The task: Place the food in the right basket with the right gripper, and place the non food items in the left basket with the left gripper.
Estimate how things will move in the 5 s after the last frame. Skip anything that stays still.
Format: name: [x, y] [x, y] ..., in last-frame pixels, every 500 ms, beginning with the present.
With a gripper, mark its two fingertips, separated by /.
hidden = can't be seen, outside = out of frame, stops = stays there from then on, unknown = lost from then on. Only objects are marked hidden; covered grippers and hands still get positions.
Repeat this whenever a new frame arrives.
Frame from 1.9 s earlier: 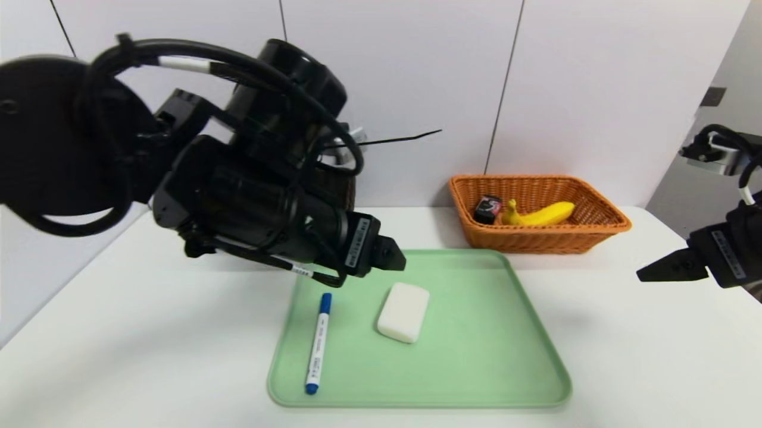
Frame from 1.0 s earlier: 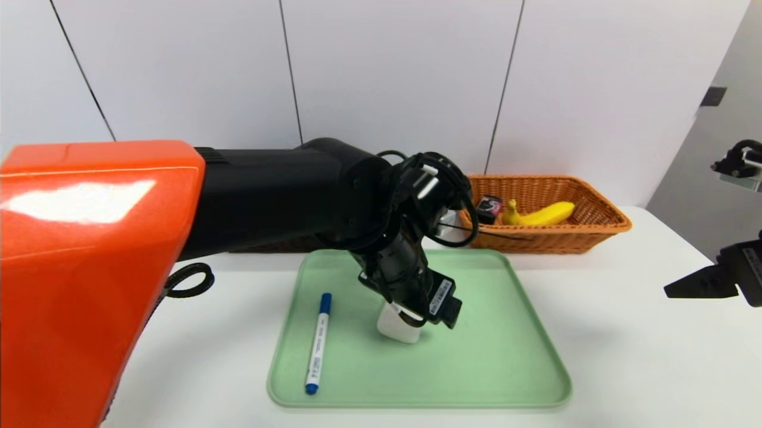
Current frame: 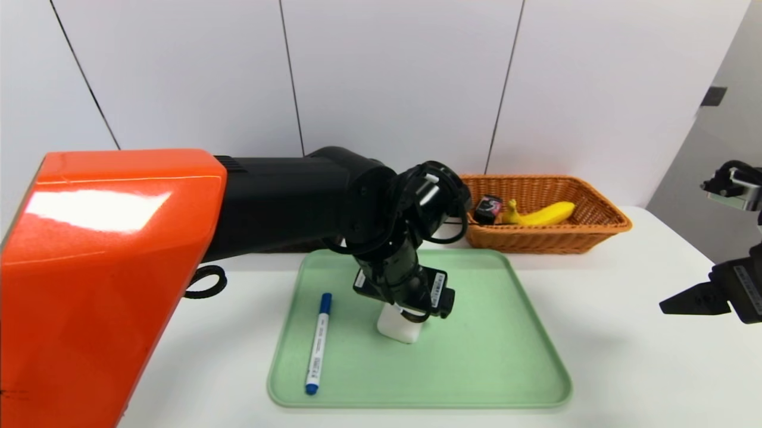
white soap bar: [404, 313] [404, 313] [404, 313] [404, 313] [401, 312] [400, 309] [394, 266] [327, 175] [304, 166] [303, 184] [305, 199]
robot's left gripper: [381, 293]/[442, 310] [382, 298]/[441, 317] [380, 297]/[437, 318] [379, 298]/[435, 318] [388, 302]/[425, 315] [391, 303]/[422, 313] [388, 260]/[423, 268] [314, 170]/[348, 167] [290, 160]/[319, 154] [298, 177]/[323, 172] [296, 196]/[320, 192]

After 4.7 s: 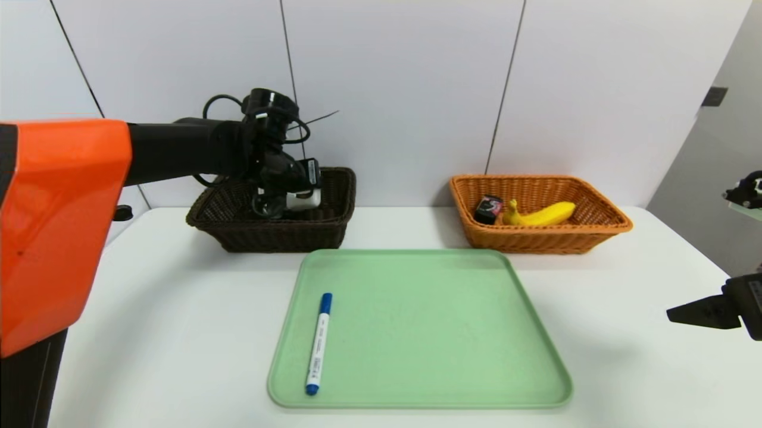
white soap bar: [304, 194] [307, 204] [309, 211] [313, 214] [314, 215] [314, 215] [314, 215] hidden hidden hidden hidden
robot's left gripper: [296, 187]/[321, 183] [298, 200]/[322, 197] [300, 204]/[323, 202] [300, 205]/[328, 203] [293, 191]/[331, 187] [253, 175]/[312, 171] [229, 252]/[308, 246] [268, 297]/[342, 299] [288, 322]/[361, 330] [300, 327]/[370, 331] [300, 327]/[368, 328]
robot's right gripper: [675, 317]/[751, 303] [673, 318]/[749, 304] [672, 318]/[748, 304] [673, 318]/[748, 304] [674, 317]/[749, 304] [670, 312]/[745, 299] [669, 315]/[745, 302] [672, 322]/[749, 311] [673, 324]/[750, 313] [673, 328]/[750, 317] [675, 332]/[753, 321]

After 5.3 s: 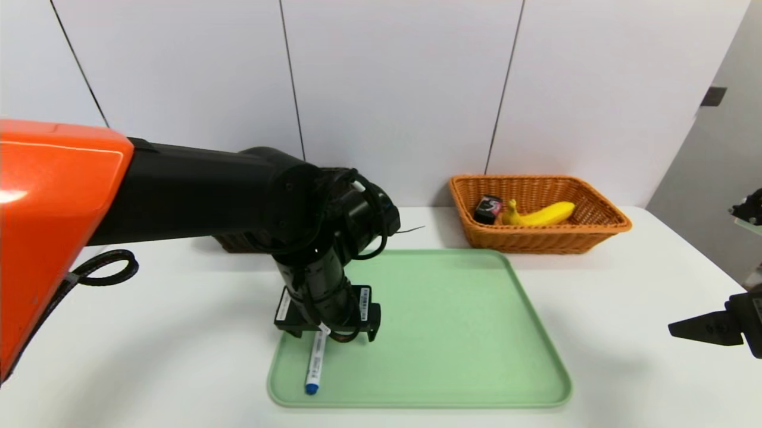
blue and white marker: [319, 344] [319, 344] [319, 344] [319, 344] [319, 344] [322, 343] [330, 344] [332, 329] [324, 220] [297, 206] [270, 192]
robot's left gripper: [303, 331]/[369, 333] [305, 335]/[370, 337] [300, 336]/[364, 337] [299, 336]/[362, 337] [298, 338]/[361, 340] [312, 340]/[352, 342] [329, 341]/[334, 341] [334, 328]/[340, 329] [325, 220]/[331, 219] [254, 145]/[258, 141] [254, 171]/[256, 167]
robot's right gripper: [676, 332]/[754, 321] [676, 334]/[754, 323] [677, 338]/[754, 326] [678, 338]/[755, 326] [679, 338]/[756, 327] [680, 339]/[758, 327] [683, 339]/[761, 327] [688, 344]/outside [692, 345]/outside [700, 350]/outside [708, 354]/outside

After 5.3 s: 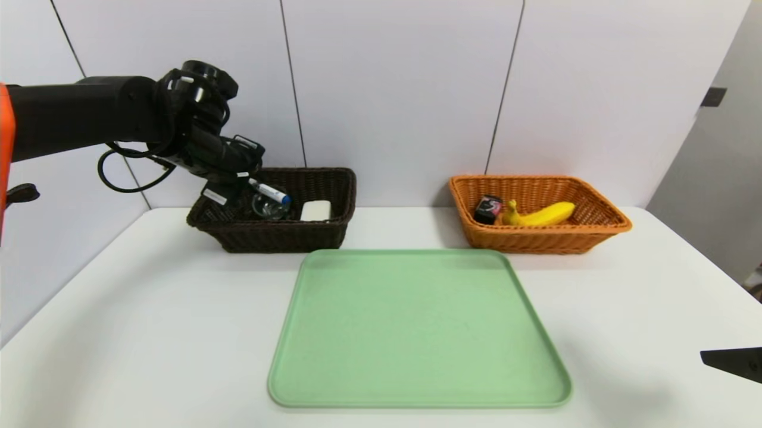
blue and white marker: [252, 183] [255, 191] [258, 199] [260, 204] hidden hidden hidden hidden hidden hidden hidden
robot's left gripper: [259, 187]/[261, 183] [262, 201]/[264, 197] [264, 206]/[266, 202] [265, 207]/[267, 204] [259, 219]/[273, 195] [234, 168]/[263, 133] [180, 42]/[242, 33] [131, 192]/[203, 214] outside/[17, 321] outside outside
robot's right gripper: [709, 360]/outside [708, 360]/outside [708, 361]/outside [706, 362]/outside [704, 362]/outside [704, 358]/outside [703, 344]/outside [653, 221]/[706, 198] [685, 268]/[753, 241] [759, 371]/outside outside

